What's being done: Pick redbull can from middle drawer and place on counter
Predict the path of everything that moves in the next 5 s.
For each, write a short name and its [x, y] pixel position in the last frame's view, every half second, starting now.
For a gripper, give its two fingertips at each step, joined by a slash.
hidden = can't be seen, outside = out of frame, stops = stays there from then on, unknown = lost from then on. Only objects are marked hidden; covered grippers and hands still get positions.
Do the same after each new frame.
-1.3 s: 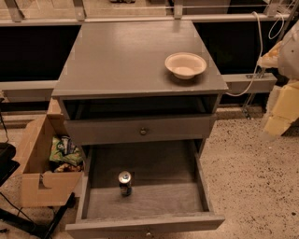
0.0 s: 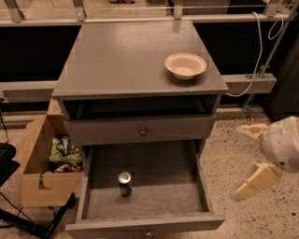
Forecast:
Red Bull can: [125, 183] [125, 183] [125, 183] [125, 183] [125, 183] [125, 183] [125, 183] [125, 183] [125, 183] [129, 172] [141, 145]
robot gripper: [233, 196]/[237, 129] [205, 201]/[214, 142] [194, 202]/[203, 146] [187, 202]/[196, 147] [168, 201]/[175, 152] [151, 199]/[161, 154] [134, 197]/[146, 156] [121, 195]/[134, 158] [118, 189]/[127, 164] [121, 173]/[125, 159] [132, 143]/[137, 129]

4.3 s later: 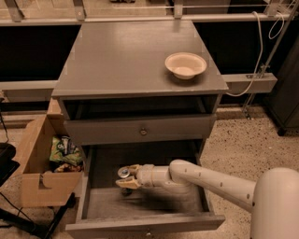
Red Bull can: [125, 182] [137, 154] [149, 127] [149, 97] [126, 65] [107, 46] [97, 54] [87, 63] [86, 66] stops
robot gripper: [117, 183]/[121, 169] [128, 153]/[133, 139] [140, 123]/[145, 109] [139, 91]/[145, 78] [115, 57]/[121, 45] [95, 37]/[102, 27] [85, 49]/[93, 38] [74, 60]/[83, 48] [70, 67]/[84, 51] [67, 73]/[92, 48] [65, 74]/[96, 43]

